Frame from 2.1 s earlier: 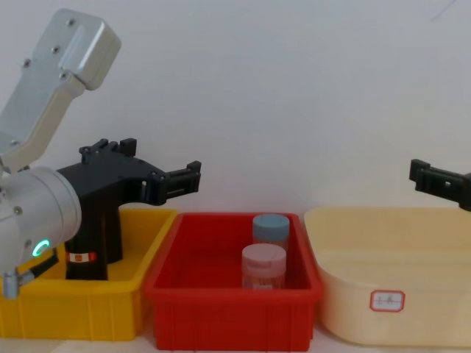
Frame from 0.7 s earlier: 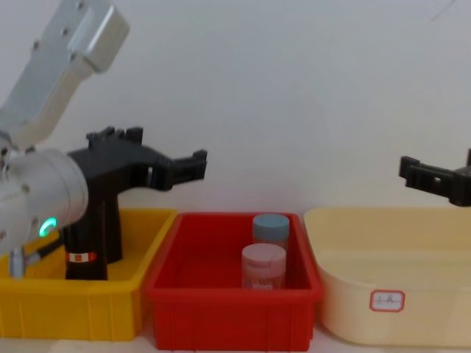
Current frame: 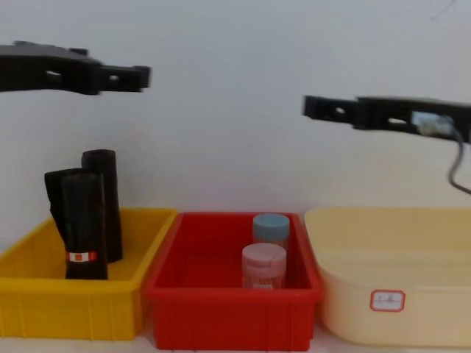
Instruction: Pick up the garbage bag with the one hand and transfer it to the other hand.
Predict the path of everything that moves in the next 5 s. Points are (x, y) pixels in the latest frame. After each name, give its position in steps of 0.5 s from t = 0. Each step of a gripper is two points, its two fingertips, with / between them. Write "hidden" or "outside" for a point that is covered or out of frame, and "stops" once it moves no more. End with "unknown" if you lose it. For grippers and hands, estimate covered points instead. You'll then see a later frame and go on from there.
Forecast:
robot's left gripper: (90, 53)/(149, 74) (18, 89)/(73, 107) outside/(43, 142) outside/(30, 167) outside/(37, 168) (23, 164)/(71, 173) (49, 181)/(95, 189) (65, 194)/(108, 202) (85, 196)/(127, 206) (91, 195)/(133, 206) (92, 195)/(134, 206)
robot's right gripper: (300, 100)/(357, 99) (229, 105)/(284, 107) (198, 134)/(252, 133) (198, 161)/(251, 155) (204, 172)/(256, 167) (207, 180)/(259, 175) (209, 184)/(260, 180) (208, 189)/(258, 184) (217, 204)/(265, 199) (224, 232)/(271, 222) (227, 251)/(272, 238)

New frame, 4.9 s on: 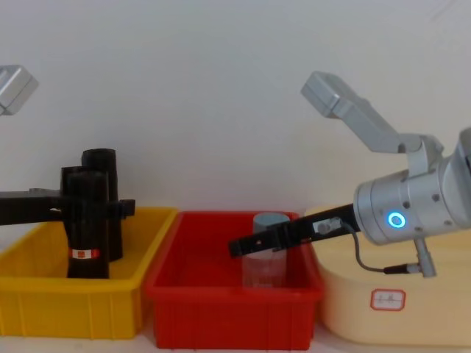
black garbage bag roll with red label: (87, 238) (88, 238) (88, 238) (90, 238) (93, 231) (104, 187) (125, 112) (176, 86) (247, 94) (316, 106) (333, 118)
toothpick jar with pink lid: (264, 279) (264, 279) (261, 279) (260, 280) (259, 274) (264, 233) (297, 147) (350, 126) (415, 147) (442, 261) (470, 276)
robot's left gripper: (92, 195)/(134, 206) (93, 195)/(135, 206) (94, 195)/(135, 206) (103, 197)/(126, 203) (105, 197)/(124, 202) (115, 141)/(134, 146) (130, 51)/(150, 55) (181, 36)/(199, 38) (260, 49)/(277, 50) (328, 64)/(344, 63) (347, 77)/(362, 76)
robot's right gripper: (226, 247)/(272, 235) (226, 259)/(271, 245) (231, 262)/(266, 250) (233, 262)/(263, 252) (234, 262)/(263, 252) (232, 211)/(262, 203) (266, 112)/(298, 106) (336, 67)/(371, 62) (396, 117)/(433, 110) (414, 149)/(461, 140) (415, 159)/outside

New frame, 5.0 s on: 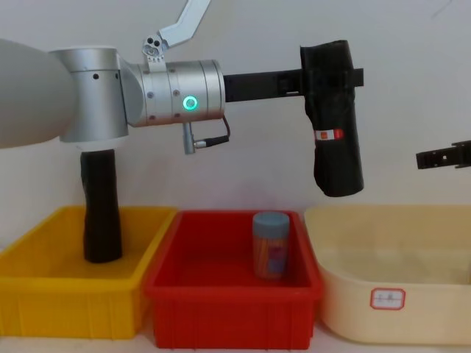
black garbage bag roll with red label: (333, 118) (336, 129) (341, 132) (340, 136) (333, 142) (326, 147) (333, 142) (344, 134) (348, 134) (354, 134) (363, 134)
robot's left gripper: (347, 77)/(362, 76) (350, 88)/(365, 88) (357, 90)/(374, 91) (355, 93)/(371, 94) (346, 100)/(363, 101) (339, 107)/(355, 108) (353, 93)/(371, 94) (357, 91)/(375, 92) (355, 100)/(373, 102) (362, 98)/(381, 100) (372, 99)/(391, 101)
robot's right gripper: (415, 159)/outside (393, 144)/(448, 133) (350, 134)/(401, 124) (284, 133)/(333, 126) (273, 138)/(322, 131) (297, 157)/(346, 147) (283, 166)/(333, 155) (300, 150)/(350, 141) (328, 154)/(378, 144) (338, 163)/(389, 154) (354, 153)/(409, 141)

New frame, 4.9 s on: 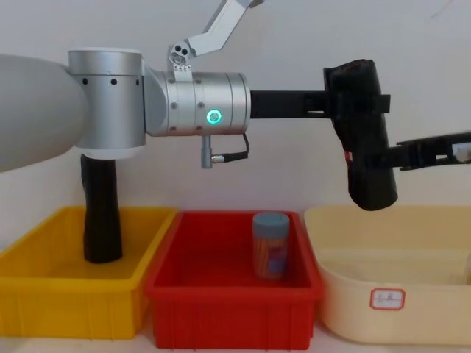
black garbage bag roll with red label: (361, 135) (371, 133) (379, 130) (383, 129) (382, 130) (382, 130) (378, 132) (376, 133) (392, 129) (408, 126) (437, 202)
robot's left gripper: (370, 99)/(389, 101) (379, 98)/(399, 101) (388, 95)/(407, 97) (393, 93)/(413, 95) (394, 92)/(414, 94) (395, 92)/(415, 94) (395, 92)/(415, 94) (395, 92)/(415, 94) (390, 92)/(422, 94) (382, 92)/(429, 95) (382, 92)/(429, 95)
robot's right gripper: (352, 156)/(406, 144) (351, 147)/(406, 132) (341, 144)/(396, 127) (339, 146)/(393, 129) (338, 146)/(392, 129) (334, 153)/(387, 135) (338, 155)/(378, 140) (342, 153)/(372, 142) (342, 154)/(372, 143) (368, 146)/(399, 137) (414, 136)/(456, 127)

